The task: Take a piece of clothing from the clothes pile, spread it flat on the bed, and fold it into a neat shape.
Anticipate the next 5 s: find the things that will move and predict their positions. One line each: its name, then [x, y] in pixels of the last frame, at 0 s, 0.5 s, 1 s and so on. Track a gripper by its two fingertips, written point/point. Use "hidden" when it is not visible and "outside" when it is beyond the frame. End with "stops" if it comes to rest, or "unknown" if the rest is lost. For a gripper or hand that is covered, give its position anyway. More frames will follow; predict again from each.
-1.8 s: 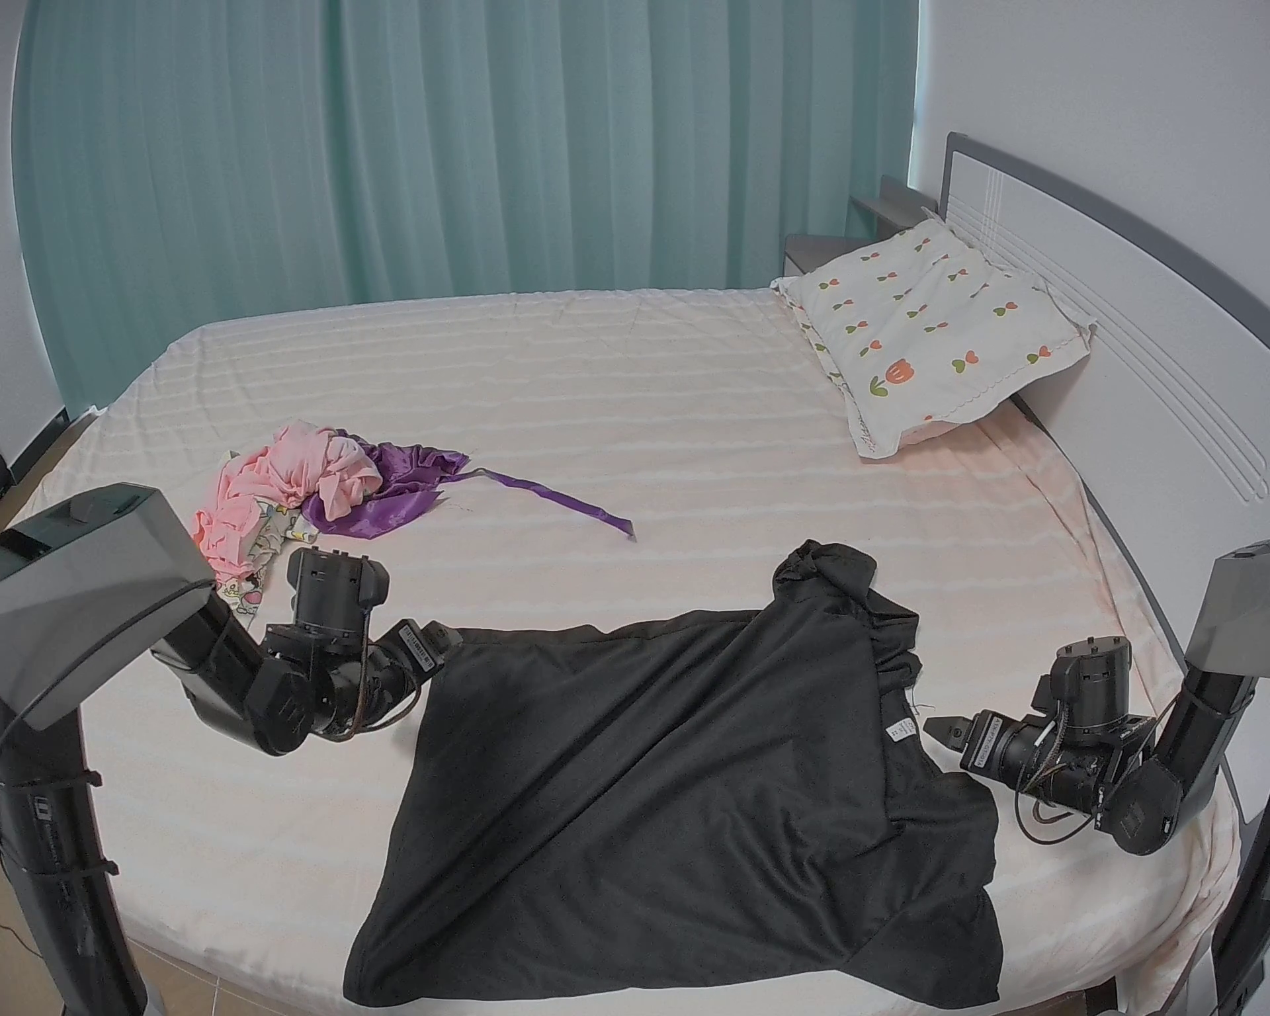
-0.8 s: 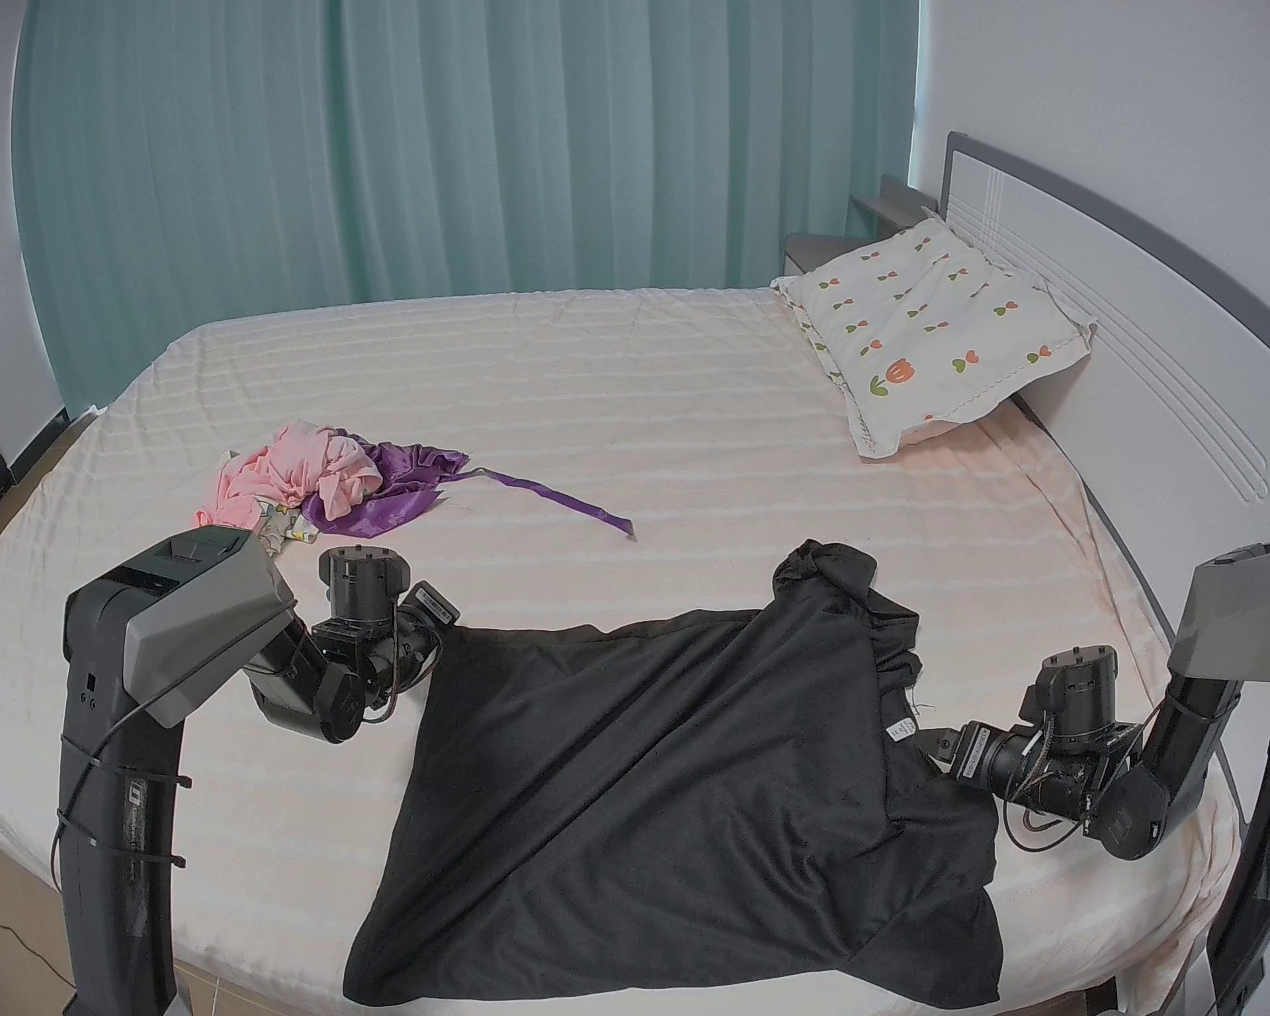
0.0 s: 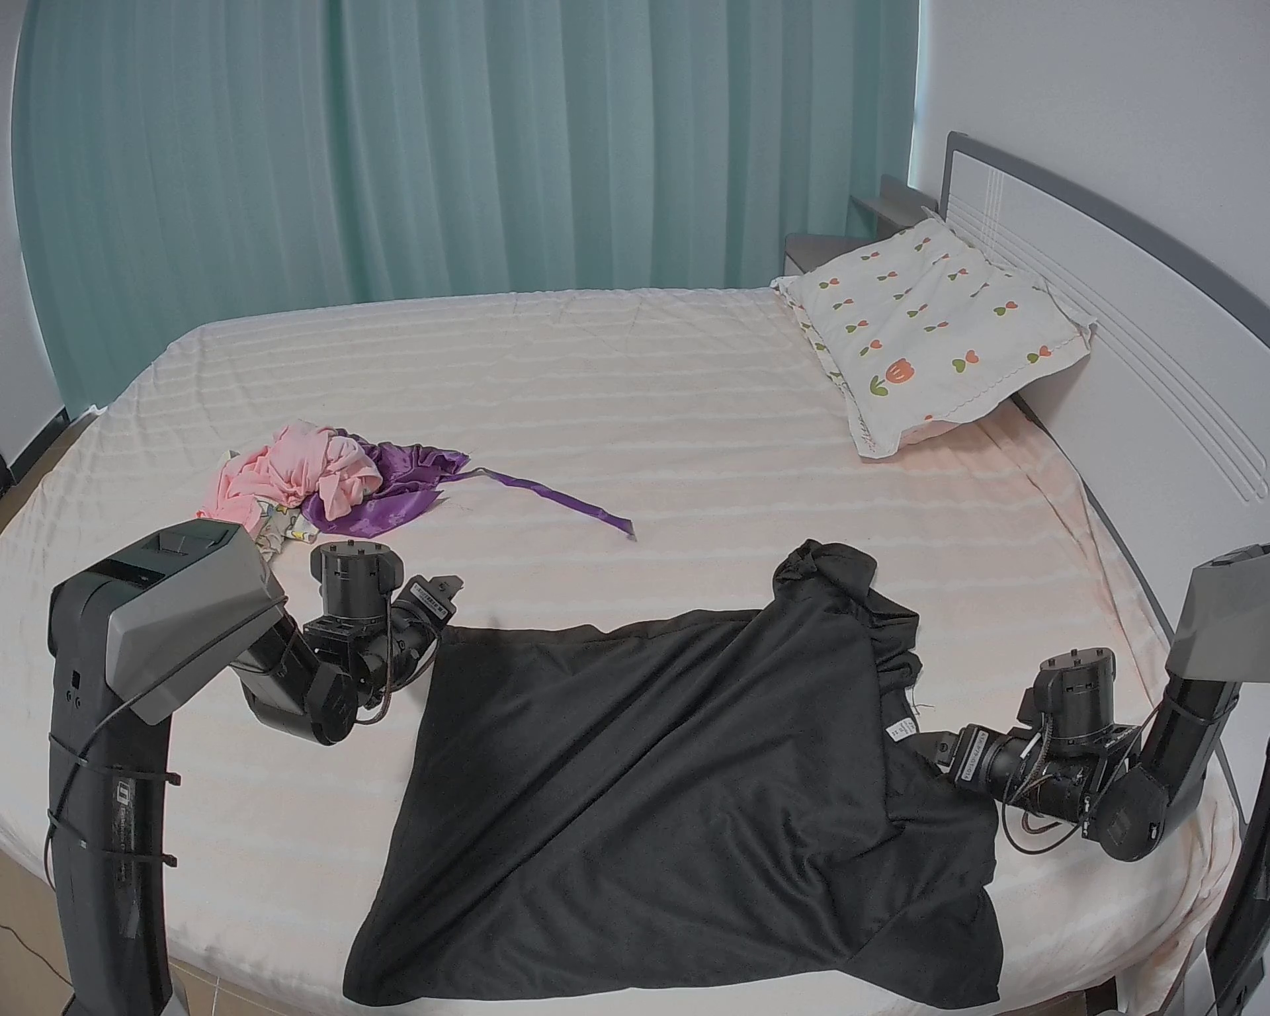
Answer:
black T-shirt: [690, 802] [690, 802] [690, 802] [690, 802] [686, 798] [671, 791] [659, 786] stops
robot's left gripper: [419, 636]/[458, 584] [422, 632]/[468, 571] [443, 638]/[488, 579] [433, 650]/[480, 594] [434, 623]/[436, 620] [382, 595]/[384, 591] [344, 584]/[346, 581] [341, 588]/[344, 584] [347, 592]/[350, 589] [352, 595]/[355, 592] [358, 604]/[360, 601]
robot's right gripper: [917, 738]/[986, 761] [913, 742]/[983, 765] [913, 745]/[983, 767] [913, 745]/[983, 768] [913, 740]/[983, 763] [894, 696]/[957, 723] [888, 708]/[940, 741] [917, 719]/[920, 722] [960, 719]/[963, 721] [974, 744]/[983, 748] [949, 633]/[998, 672]

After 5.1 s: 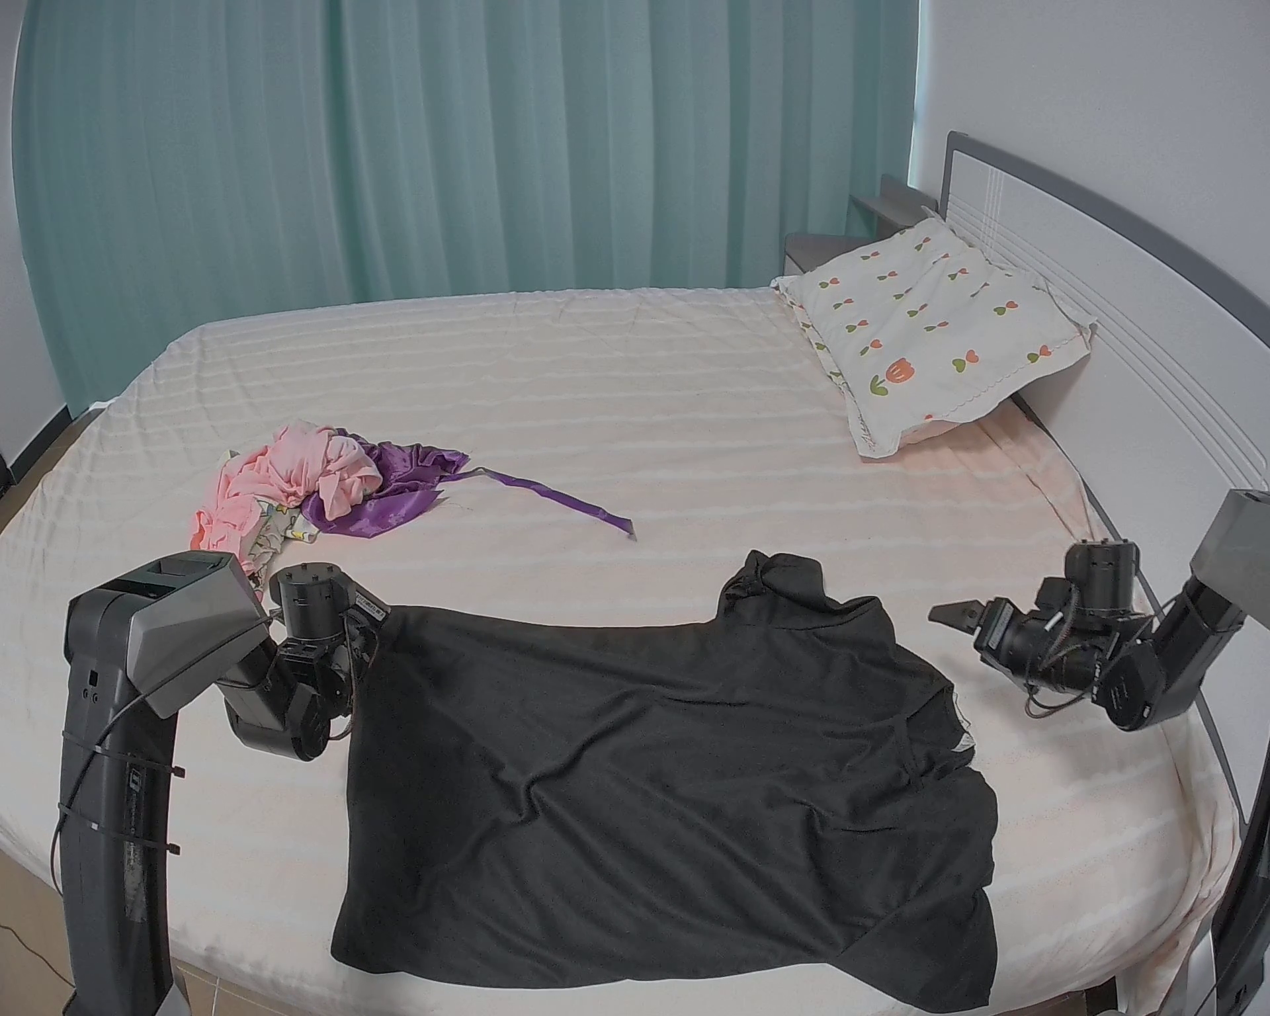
black T-shirt: [661, 794] [661, 794] [661, 794] [665, 788] [667, 779] [669, 769] [671, 759] [671, 744] [671, 729] [673, 686] [675, 667]
robot's left gripper: [358, 608]/[360, 605] [357, 620]/[359, 616] [357, 621]/[359, 617] [360, 603]/[363, 600] [358, 547]/[361, 544] [366, 579]/[369, 577] [346, 610]/[400, 563] [313, 622]/[369, 569] [321, 733]/[380, 674] [335, 827]/[396, 771] [351, 822]/[405, 760]
robot's right gripper: [933, 613]/[982, 655] [845, 585]/[902, 625] [842, 597]/[875, 617] [882, 565]/[886, 567] [919, 523]/[922, 525] [910, 547]/[914, 550] [896, 535]/[945, 574] [949, 555]/[999, 600] [989, 662]/[1040, 713] [990, 737]/[1036, 787] [972, 760]/[1016, 809]

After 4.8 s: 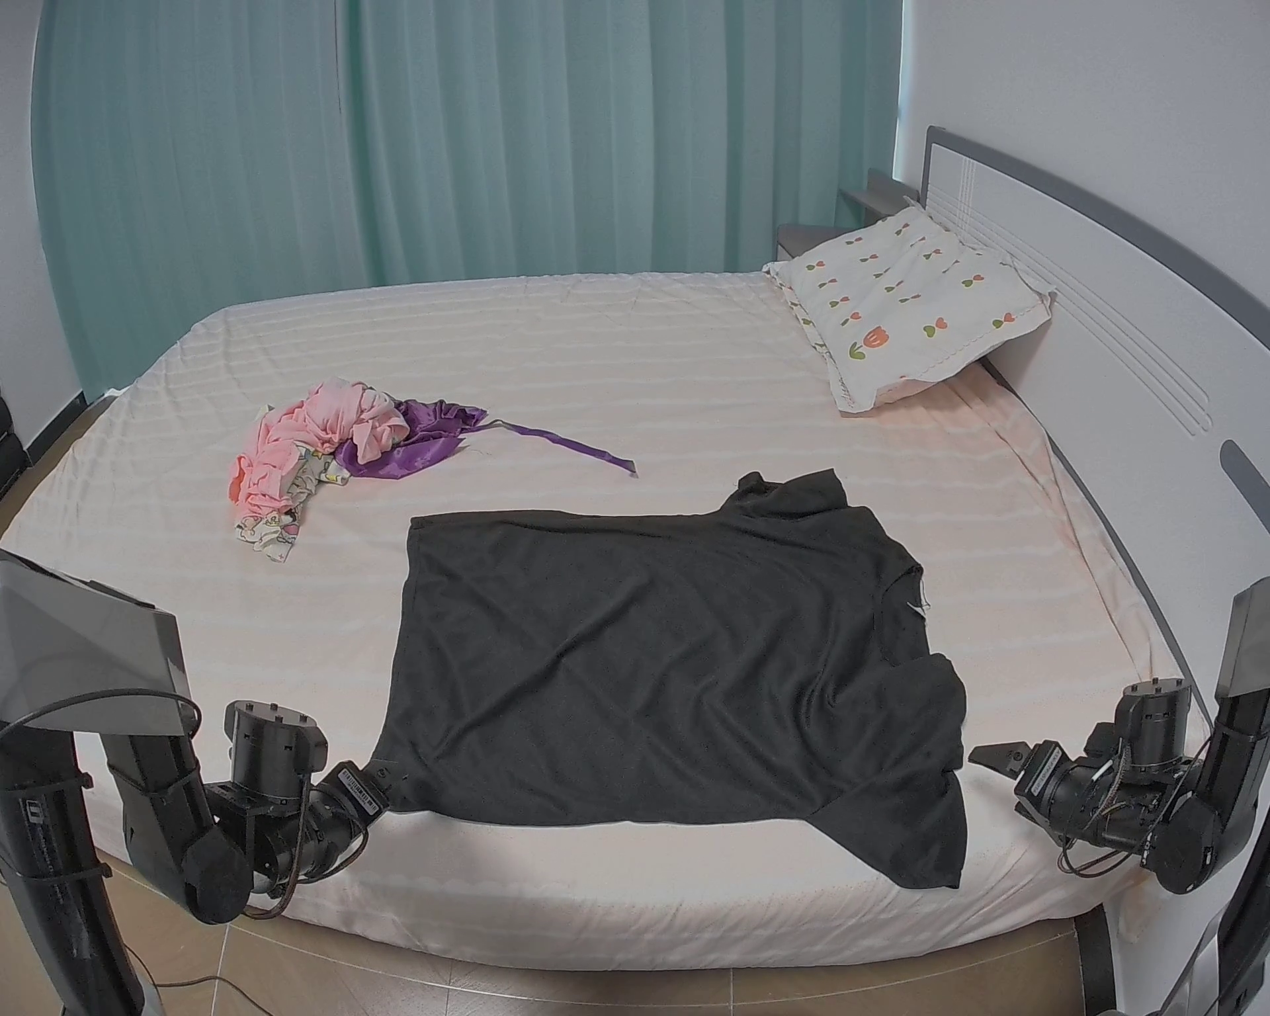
black T-shirt: [675, 667] [675, 667] [673, 667] [671, 667] [672, 667] [676, 669] [680, 680] [681, 689] stops
robot's left gripper: [342, 829]/[402, 772] [363, 806]/[410, 749] [368, 811]/[371, 808] [362, 806]/[366, 803] [363, 806]/[367, 803] [355, 801]/[359, 798] [342, 839]/[347, 837] [358, 857]/[363, 855] [372, 856]/[376, 854] stops
robot's right gripper: [976, 752]/[1020, 802] [969, 769]/[1014, 818] [954, 806]/[1008, 844] [932, 816]/[964, 835] [960, 818]/[963, 820] [1003, 827]/[1005, 829] [1018, 841]/[1021, 842] [1008, 867]/[1011, 868] [984, 846]/[1010, 854] [950, 842]/[1009, 857] [943, 821]/[979, 835]

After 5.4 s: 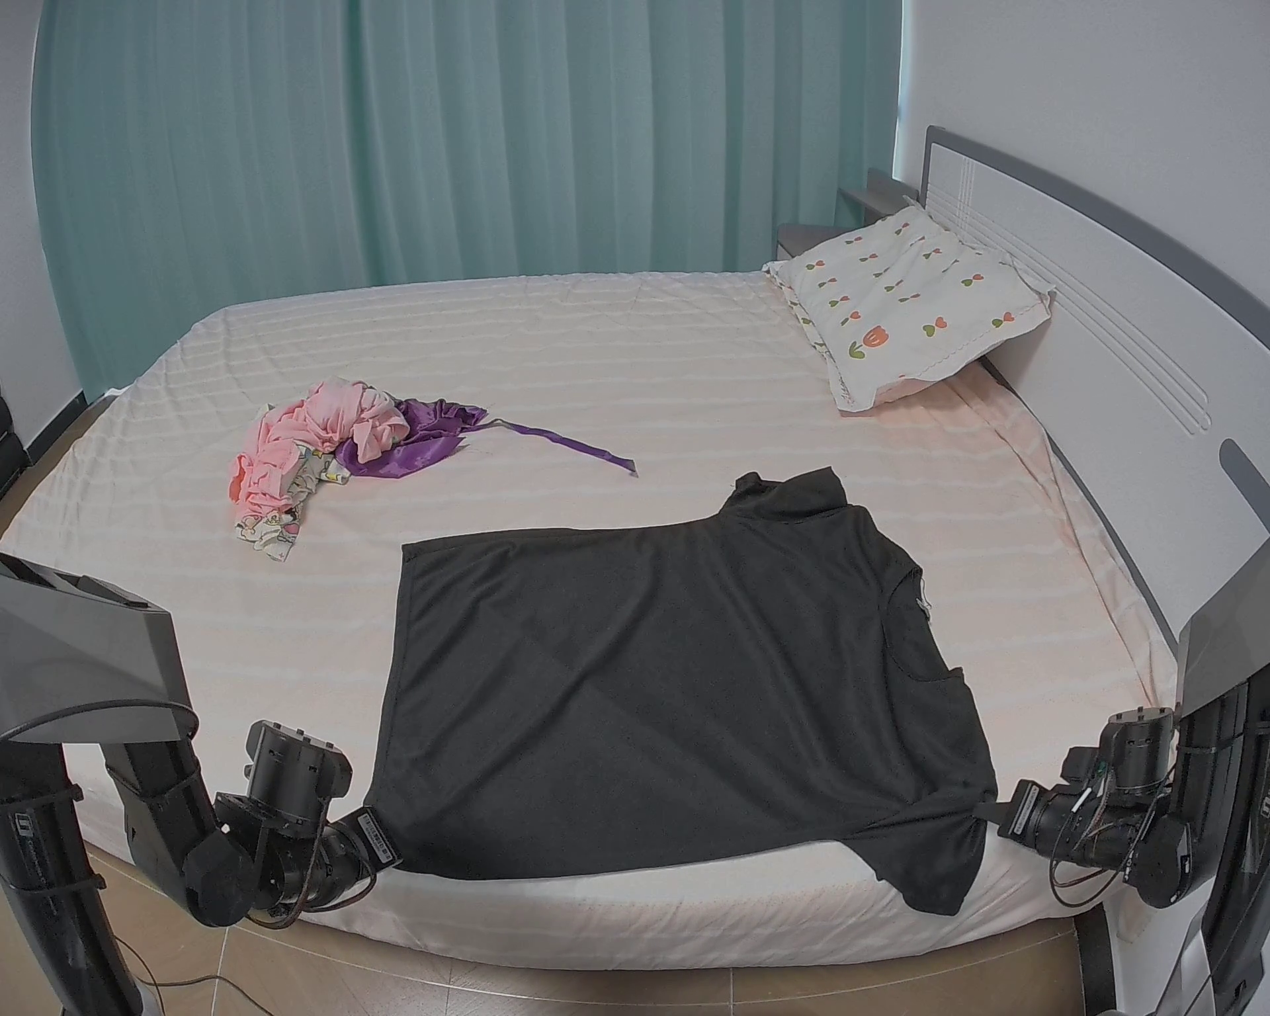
robot's left gripper: [377, 853]/[381, 851] [370, 780]/[374, 776] [378, 786]/[382, 783] [380, 792]/[383, 789] [380, 792]/[383, 789] [377, 792]/[380, 789] [356, 775]/[359, 772] [352, 816]/[356, 814] [349, 864]/[353, 862] [347, 901]/[352, 899] [342, 878]/[347, 876]
robot's right gripper: [979, 810]/[982, 812] [1003, 728]/[1005, 730] [958, 701]/[993, 729] [960, 757]/[1005, 791] [930, 783]/[978, 803] [964, 820]/[967, 821] [986, 852]/[989, 853] [1007, 873]/[1011, 873] [1012, 887]/[1016, 888] [1015, 905]/[1019, 905] [1027, 869]/[1031, 870]

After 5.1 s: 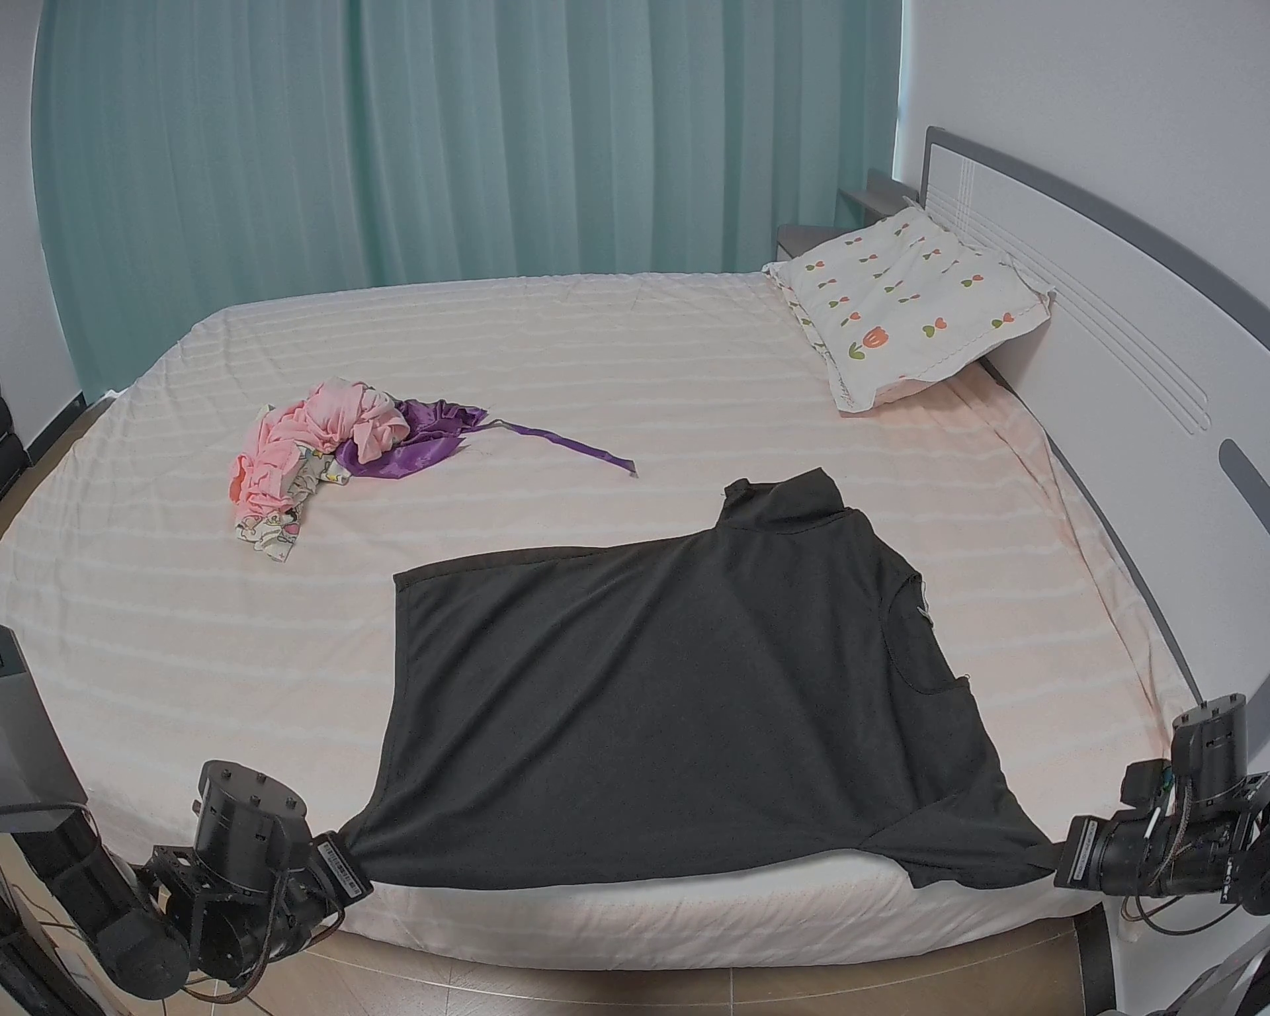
black T-shirt: [687, 706] [687, 687] [687, 673] [685, 668] [684, 664] stops
robot's left gripper: [343, 866]/[348, 863] [344, 779]/[348, 776] [336, 751]/[340, 748] [340, 740]/[343, 737] [357, 714]/[361, 710] [375, 696]/[378, 692] [382, 688]/[385, 684] [387, 700]/[412, 671] [347, 718]/[399, 650] [357, 736]/[406, 666] [360, 737]/[409, 667]
robot's right gripper: [1028, 854]/[1032, 854] [1015, 740]/[1018, 742] [998, 662]/[1002, 664] [983, 643]/[986, 645] [955, 617]/[959, 619] [936, 593]/[940, 595] [929, 589]/[932, 592] [907, 591]/[934, 612] [914, 574]/[953, 645] [877, 593]/[919, 660] [885, 632]/[895, 646]

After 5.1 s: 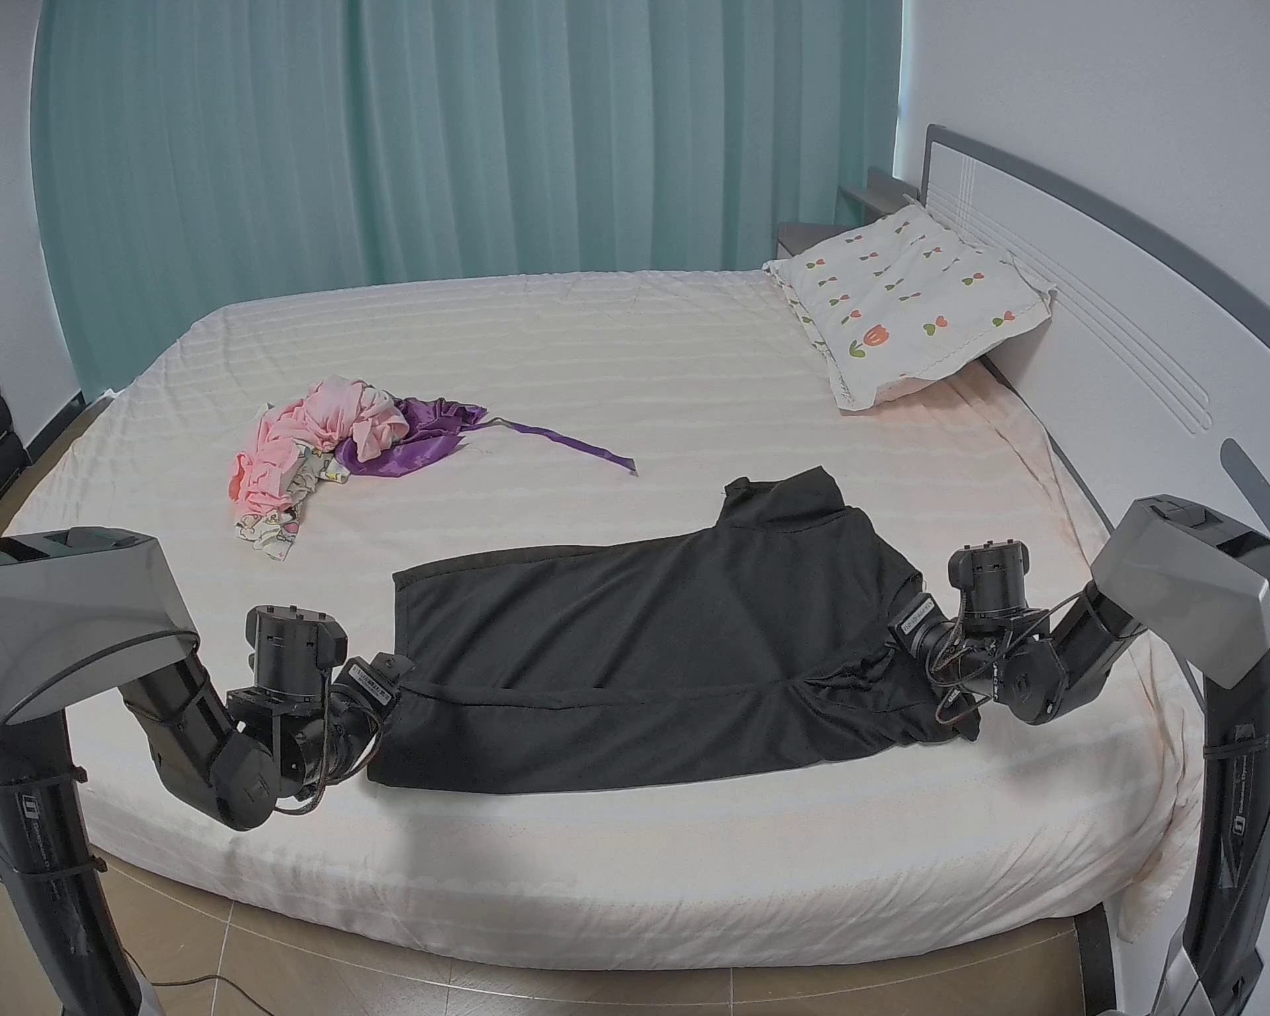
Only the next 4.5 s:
black T-shirt: [683, 655] [683, 655] [683, 655] [683, 655] [683, 655] [683, 655] [683, 655] [683, 655] [683, 684] [683, 720]
robot's right gripper: [891, 639]/[894, 643] [906, 642]/[908, 645] [916, 664]/[919, 667] [901, 696]/[930, 718] [889, 645]/[951, 701] [896, 617]/[953, 675] [869, 628]/[919, 692] [877, 659]/[928, 720] [888, 630]/[938, 695] [892, 633]/[946, 692]

